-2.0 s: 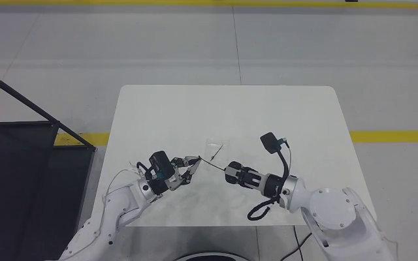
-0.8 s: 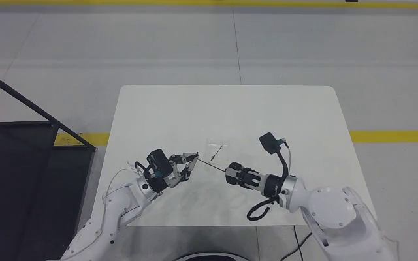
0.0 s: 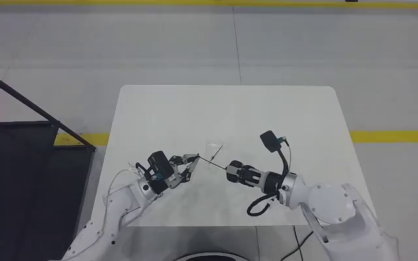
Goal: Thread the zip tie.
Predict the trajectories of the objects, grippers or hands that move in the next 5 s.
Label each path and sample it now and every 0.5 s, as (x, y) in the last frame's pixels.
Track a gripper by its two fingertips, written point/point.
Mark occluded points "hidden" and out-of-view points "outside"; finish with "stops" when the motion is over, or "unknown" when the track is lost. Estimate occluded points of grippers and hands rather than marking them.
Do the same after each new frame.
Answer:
black zip tie: (214, 164) (215, 163) (216, 162) (215, 163) (215, 163) (216, 164) (216, 164) (213, 163) (214, 162) (222, 165) (226, 168)
robot's right gripper: (225, 168)/(226, 168) (227, 167)/(227, 167) (227, 167)/(228, 167) (226, 167)/(226, 167) (226, 166)/(226, 166) (226, 167)/(226, 167) (226, 167)/(226, 168) (225, 167)/(225, 167) (225, 167)/(225, 167) (236, 172)/(236, 172) (239, 175)/(239, 174)

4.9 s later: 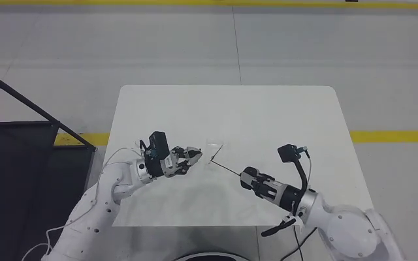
black zip tie: (226, 168) (226, 168) (218, 176) (216, 175) (216, 171) (218, 165) (218, 163) (218, 161) (218, 160) stops
robot's right gripper: (239, 175)/(239, 174) (239, 175)/(239, 174) (232, 182)/(232, 182) (228, 184)/(228, 184) (227, 176)/(227, 176) (230, 170)/(230, 170) (231, 167)/(231, 167) (230, 164)/(230, 164) (230, 162)/(230, 162) stops

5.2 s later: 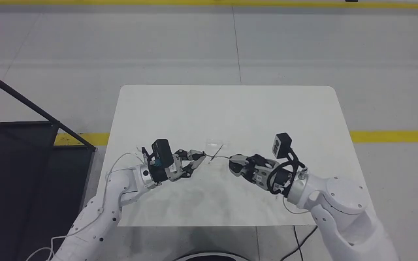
black zip tie: (218, 157) (217, 155) (216, 153) (214, 155) (213, 156) (210, 157) (210, 159) (208, 158) (204, 153) (202, 153) (203, 158)
robot's left gripper: (206, 154)/(206, 155) (206, 154)/(206, 155) (206, 154)/(206, 155) (206, 154)/(206, 155) (206, 154)/(206, 155) (205, 150)/(205, 151) (206, 154)/(207, 154) (204, 151)/(205, 151) (202, 147)/(202, 147) (201, 145)/(201, 145) (203, 149)/(204, 149)
robot's right gripper: (230, 157)/(230, 158) (230, 153)/(230, 154) (225, 158)/(225, 159) (221, 163)/(221, 163) (221, 164)/(221, 164) (221, 166)/(221, 166) (221, 166)/(221, 167) (220, 165)/(221, 166) (236, 146)/(235, 185) (240, 146)/(237, 187) (236, 139)/(231, 185)

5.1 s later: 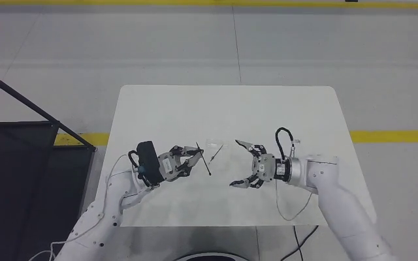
black zip tie: (203, 159) (203, 159) (204, 159) (204, 159) (204, 159) (204, 159) (204, 161) (205, 164) (205, 167) (204, 166) (203, 164)
black zip tie: (200, 155) (200, 155) (200, 155) (200, 155) (200, 155) (200, 155) (201, 157) (202, 161) stops
robot's left gripper: (203, 149)/(204, 149) (203, 149)/(204, 149) (203, 149)/(204, 149) (203, 149)/(204, 149) (203, 149)/(204, 149) (203, 149)/(204, 149) (203, 149)/(204, 149) (204, 155)/(204, 155) (208, 159)/(208, 159) stops
robot's right gripper: (237, 138)/(231, 187) (230, 147)/(221, 189) (232, 149)/(221, 187) (234, 156)/(228, 164) (231, 155)/(231, 161) (212, 196)/(222, 169) (208, 199)/(226, 168) (197, 203)/(219, 161) (194, 180)/(206, 161) (196, 176)/(204, 163) (200, 170)/(200, 169)

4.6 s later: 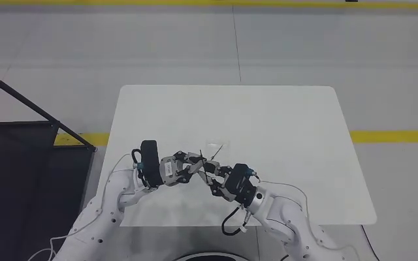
black zip tie: (204, 166) (203, 164) (202, 162) (207, 156) (211, 174) (215, 175) (212, 175) (207, 177) stops
black zip tie: (202, 163) (202, 163) (202, 162) (208, 159) (210, 174) (213, 174) (211, 175) (206, 178) stops
robot's left gripper: (206, 158)/(207, 158) (206, 156)/(206, 157) (205, 154)/(206, 155) (201, 150)/(204, 158) (186, 140)/(188, 151) (180, 130)/(186, 165) (192, 138)/(184, 154) (198, 152)/(191, 156) (202, 155)/(196, 158) (206, 158)/(202, 160) (207, 161)/(204, 162)
robot's right gripper: (196, 175)/(203, 164) (200, 170)/(200, 169) (202, 168)/(202, 168) (204, 166)/(205, 165) (205, 180)/(205, 179) (210, 182)/(210, 181) (204, 187)/(204, 187) stops

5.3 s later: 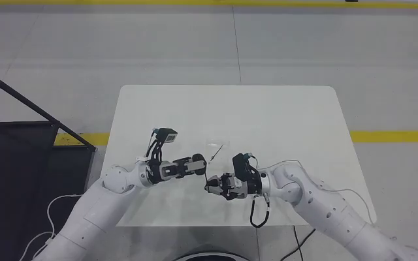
black zip tie: (206, 177) (205, 170) (201, 164) (199, 162) (202, 166) (204, 169) (205, 171) (195, 179) (189, 147) (214, 140) (218, 140)
black zip tie: (206, 179) (208, 178) (206, 178) (211, 181) (216, 187) (216, 192) (214, 197) (208, 199) (195, 170) (215, 160) (215, 159)
robot's left gripper: (207, 162)/(205, 163) (204, 161)/(204, 161) (199, 154)/(199, 154) (199, 154)/(199, 154) (200, 156)/(200, 156) (201, 156)/(201, 156) (202, 156)/(202, 156) (200, 149)/(190, 154) (172, 140)/(151, 154) stops
robot's right gripper: (205, 189)/(205, 188) (205, 189)/(205, 188) (206, 192)/(206, 192) (214, 196)/(214, 196) (219, 202)/(219, 202) (220, 209)/(220, 208) (218, 214)/(218, 214) (211, 211)/(211, 211) (201, 178)/(201, 178) (223, 170)/(223, 170) (224, 171)/(224, 171)

